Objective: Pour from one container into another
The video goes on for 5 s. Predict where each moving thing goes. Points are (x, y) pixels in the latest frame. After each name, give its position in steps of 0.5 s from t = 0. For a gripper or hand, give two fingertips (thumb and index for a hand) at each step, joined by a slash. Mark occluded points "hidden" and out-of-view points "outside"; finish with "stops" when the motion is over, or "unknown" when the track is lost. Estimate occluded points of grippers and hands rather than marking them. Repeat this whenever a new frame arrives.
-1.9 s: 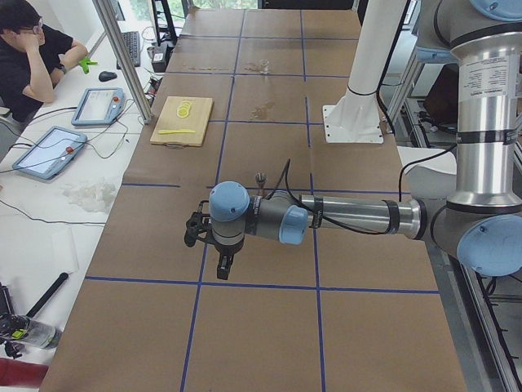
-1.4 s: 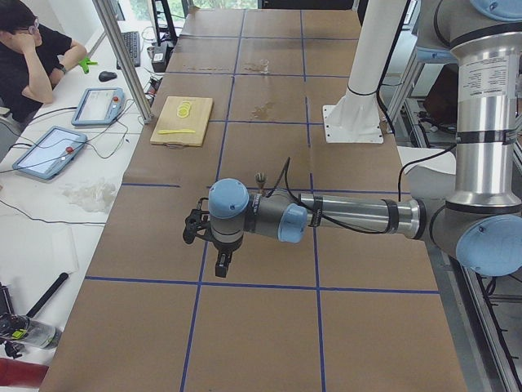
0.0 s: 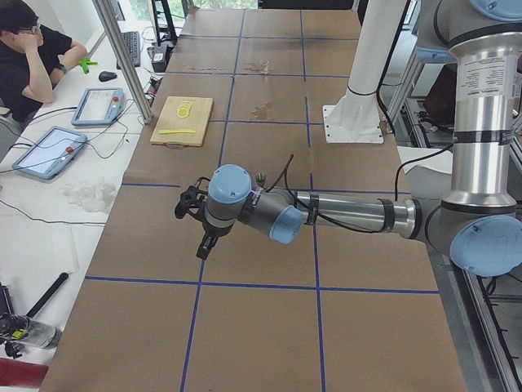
robot's left gripper: (205, 255)/(219, 229) (191, 242)/(211, 221) (191, 218)/(213, 201) (197, 188)/(217, 171) (220, 171)/(235, 153) (235, 174)/(245, 154) (246, 182)/(253, 162) (253, 187)/(258, 168) (256, 184)/(261, 166) (257, 187)/(262, 170) (258, 192)/(263, 175)

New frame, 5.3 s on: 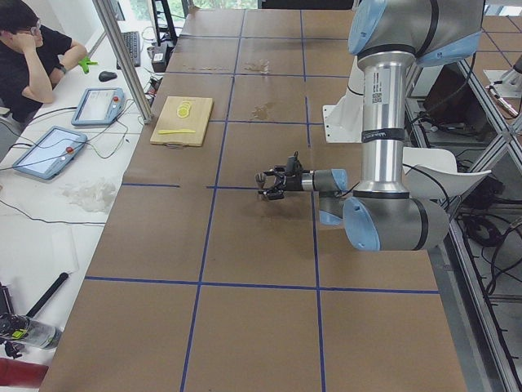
steel jigger: (261, 186) (261, 186) (261, 186) (261, 186) (261, 186) (261, 186) (261, 187) (260, 187) (263, 177) (265, 166) (262, 156)
robot's left gripper: (258, 192)/(263, 175) (258, 194)/(263, 177) (258, 196)/(263, 181) (258, 192)/(261, 183) (257, 193)/(261, 183) (257, 193)/(260, 183) (257, 194)/(260, 185) (257, 192)/(259, 188) (258, 185)/(259, 181) (261, 172)/(264, 169) (257, 160)/(261, 158)

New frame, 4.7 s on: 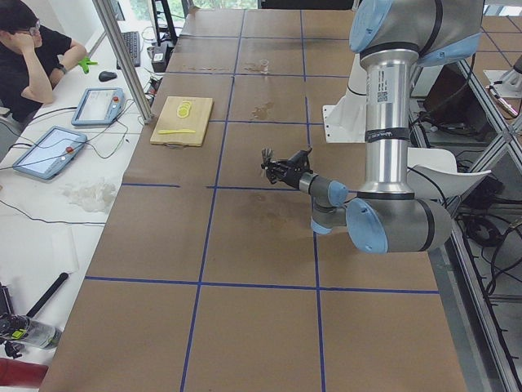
steel jigger: (266, 162) (259, 152) (255, 132) (251, 111) (250, 97) (255, 93) (259, 90) stops
robot's left gripper: (261, 166)/(265, 164) (254, 156)/(258, 156) (245, 135)/(250, 135) (240, 114)/(245, 114) (248, 101)/(253, 101) (253, 96)/(257, 96) stops
robot's right gripper: (262, 9)/(260, 2) (262, 9)/(260, 2) (262, 9)/(260, 2) (262, 9)/(260, 2) (262, 9)/(260, 2) (262, 9)/(260, 2) (260, 7)/(259, 0) (258, 9)/(258, 3) (256, 31)/(258, 25) (255, 44)/(258, 37) (257, 52)/(260, 44)

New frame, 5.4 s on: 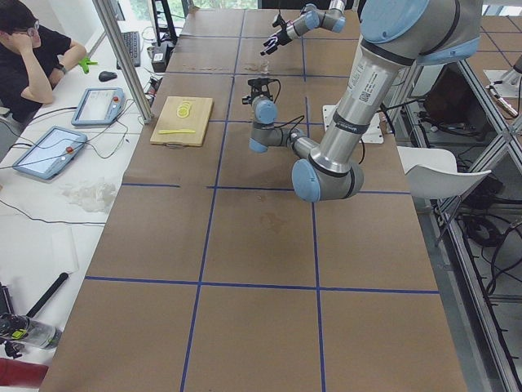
hand on the left: (29, 35)/(28, 30) (29, 35)/(28, 30) (29, 35)/(28, 30) (29, 35)/(28, 30) (29, 35)/(28, 30) (29, 35)/(28, 30) (29, 35)/(28, 30) (30, 35)/(29, 30) (39, 36)/(41, 34) (48, 37)/(52, 37) (57, 38)/(63, 41)
robot's right gripper: (259, 56)/(262, 48) (261, 59)/(264, 51) (261, 63)/(264, 55) (261, 67)/(264, 59) (261, 70)/(264, 61) (261, 73)/(263, 64) (260, 71)/(261, 66) (260, 71)/(261, 66) (259, 70)/(261, 66) (258, 67)/(258, 62) (255, 65)/(254, 59)

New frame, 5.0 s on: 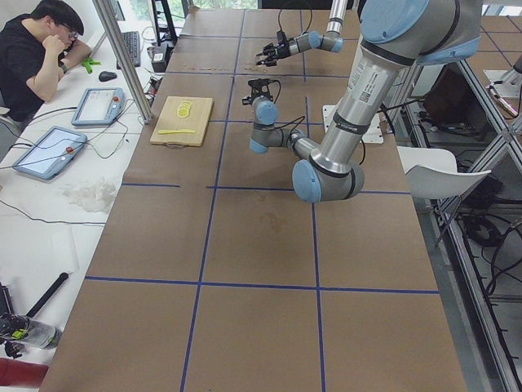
small clear glass cup: (259, 60) (253, 59) (248, 57) (243, 56) (246, 59) (248, 63) (250, 65) stops
hand on the left: (57, 38)/(63, 41) (57, 44)/(60, 45) (57, 50)/(57, 48) (56, 57)/(55, 52) (60, 60)/(57, 58) (63, 63)/(58, 63) (67, 65)/(64, 66) (70, 65)/(72, 65) (71, 64)/(77, 64) stops
hand on the right: (50, 77)/(47, 84) (51, 75)/(48, 82) (51, 74)/(49, 80) (52, 72)/(50, 78) (54, 71)/(52, 77) (55, 69)/(55, 76) (59, 68)/(59, 76) (64, 67)/(64, 76) (68, 67)/(68, 76) stops
robot's right gripper: (255, 65)/(254, 59) (245, 64)/(244, 57) (239, 66)/(237, 58) (238, 61)/(237, 52) (240, 65)/(238, 55) (244, 69)/(243, 59) (246, 71)/(245, 61) stops

